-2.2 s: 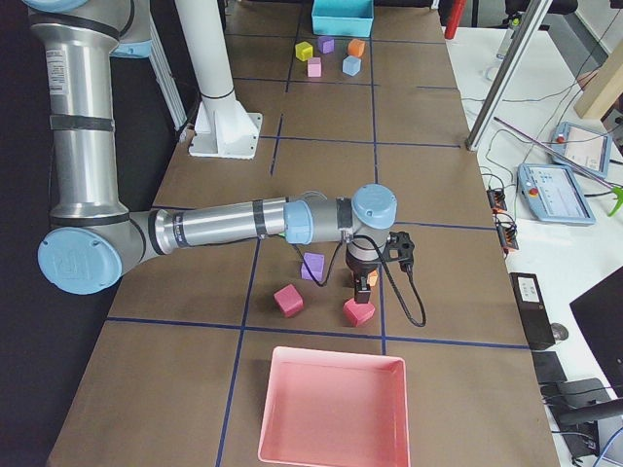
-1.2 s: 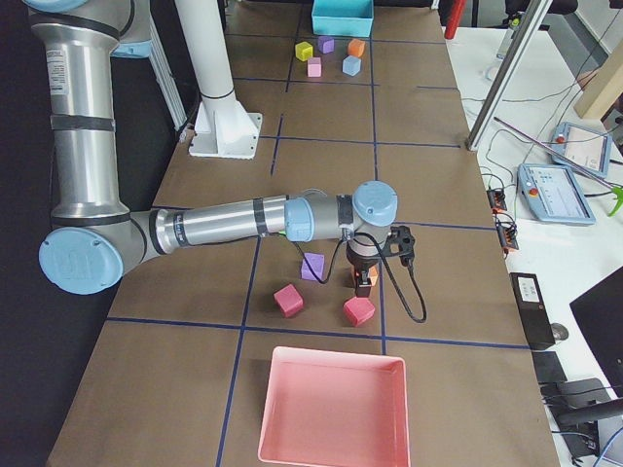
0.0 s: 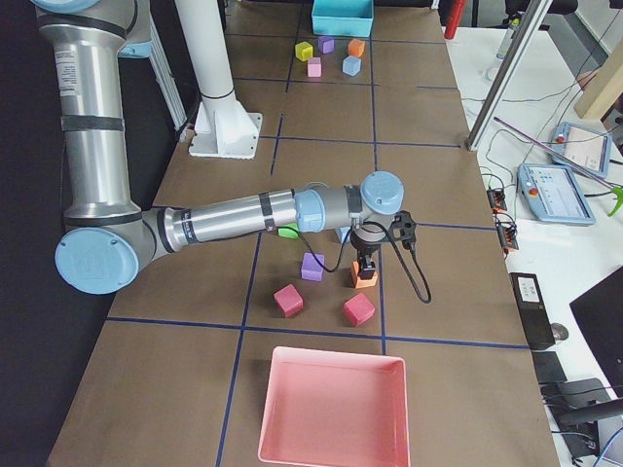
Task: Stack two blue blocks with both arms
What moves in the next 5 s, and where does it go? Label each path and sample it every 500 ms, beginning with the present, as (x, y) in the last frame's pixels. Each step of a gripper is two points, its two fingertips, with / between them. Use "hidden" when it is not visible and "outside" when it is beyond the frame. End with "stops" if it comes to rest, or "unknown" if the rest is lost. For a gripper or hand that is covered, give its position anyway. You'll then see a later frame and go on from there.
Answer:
light blue block: (348, 230) (348, 230) (348, 230) (348, 230) (348, 230) (348, 230) (351, 186) (351, 156) (349, 144) (347, 137) (346, 136)
robot's right gripper: (356, 243)/(361, 274) (360, 211)/(369, 237) (356, 207)/(366, 229) (346, 209)/(356, 231) (340, 217)/(349, 238) (339, 225)/(345, 239) (346, 182)/(349, 194) (346, 137)/(345, 147) (345, 130)/(342, 140) stops

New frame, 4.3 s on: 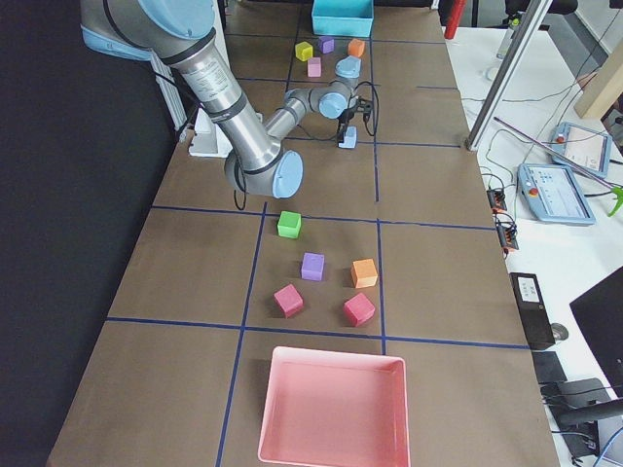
robot's left gripper: outside outside outside outside outside (351, 1)/(345, 7) (354, 32)/(344, 38) (355, 49)/(344, 55) (354, 57)/(343, 63) (354, 60)/(344, 67) (352, 65)/(343, 71)
robot's right gripper: (344, 133)/(341, 142) (342, 134)/(340, 143) (340, 133)/(339, 142) (341, 131)/(339, 140) (342, 126)/(339, 141) (347, 113)/(344, 131) (348, 130)/(344, 151) (346, 141)/(343, 161) (346, 142)/(343, 163) stops

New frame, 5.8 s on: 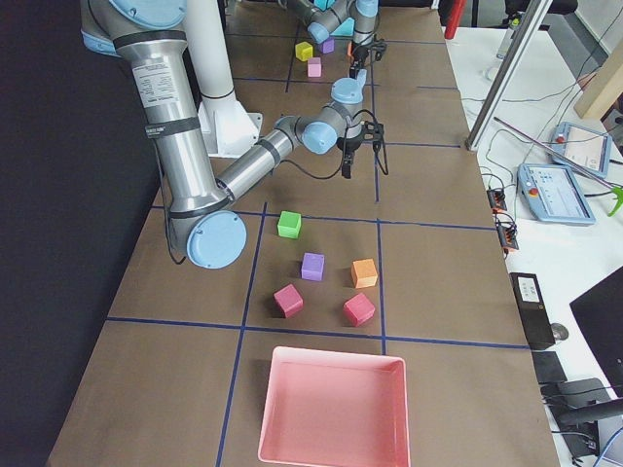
robot's left gripper: (356, 77)/(352, 84) (349, 104)/(347, 111) (345, 115)/(344, 123) (346, 118)/(344, 126) (347, 120)/(345, 129) (347, 122)/(345, 130) (347, 123)/(345, 131) (347, 119)/(345, 131) (350, 105)/(347, 117) (358, 66)/(354, 75) (368, 24)/(360, 33)
robot's right gripper: (351, 156)/(348, 177) (352, 169)/(350, 191) (351, 172)/(349, 193) (351, 173)/(349, 194) (351, 173)/(349, 194) (351, 173)/(349, 195) (351, 174)/(348, 196) (351, 174)/(348, 196) (351, 174)/(349, 196) (355, 174)/(352, 196) (363, 198)/(362, 224)

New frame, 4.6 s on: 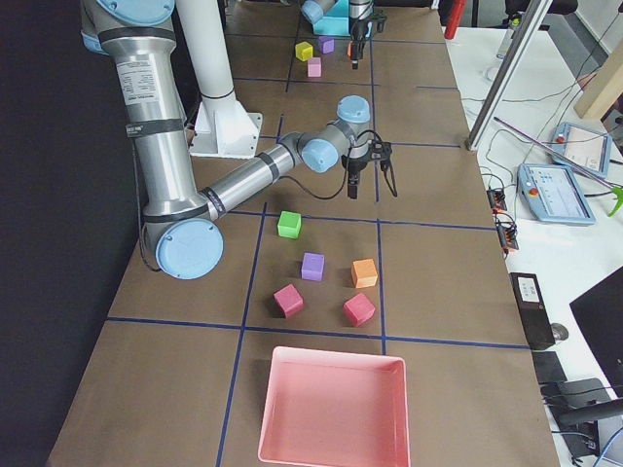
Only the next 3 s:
robot's left gripper: (359, 59)/(355, 69) (368, 17)/(360, 26) outside outside stops
robot's right gripper: (356, 175)/(354, 197) (364, 205)/(364, 232) (363, 256)/(368, 286) (359, 265)/(367, 297) (355, 269)/(362, 301) stops

